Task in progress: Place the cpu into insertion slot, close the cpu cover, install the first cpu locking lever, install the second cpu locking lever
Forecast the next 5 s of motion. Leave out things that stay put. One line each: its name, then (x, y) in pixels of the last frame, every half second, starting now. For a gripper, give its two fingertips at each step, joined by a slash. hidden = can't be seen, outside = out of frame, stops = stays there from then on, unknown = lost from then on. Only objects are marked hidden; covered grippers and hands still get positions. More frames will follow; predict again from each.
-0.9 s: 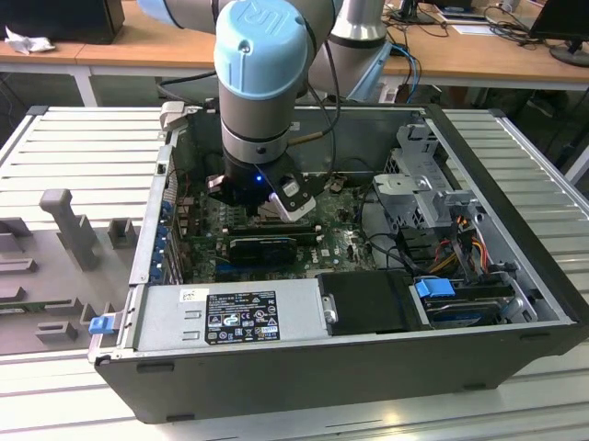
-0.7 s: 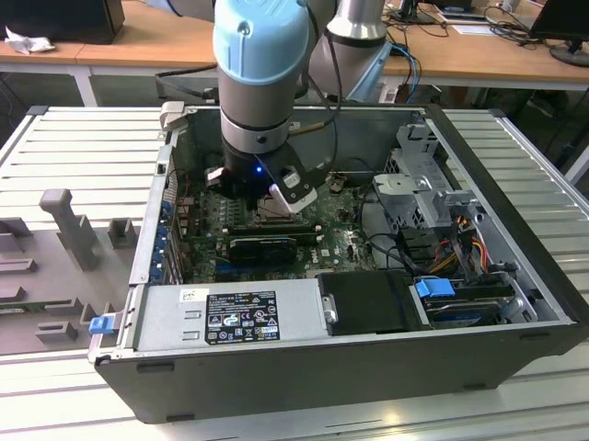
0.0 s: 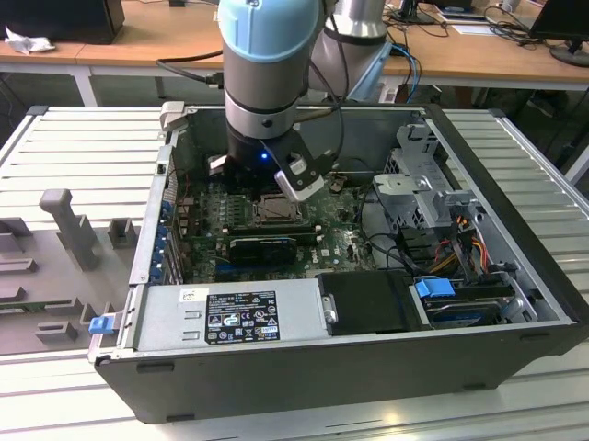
gripper: (254, 198)/(254, 198) (268, 199)/(268, 199) (277, 206)/(276, 206) (277, 209)/(277, 209) (272, 214)/(271, 214) (264, 219)/(263, 219) (262, 222)/(262, 222) (256, 225)/(256, 225) stops

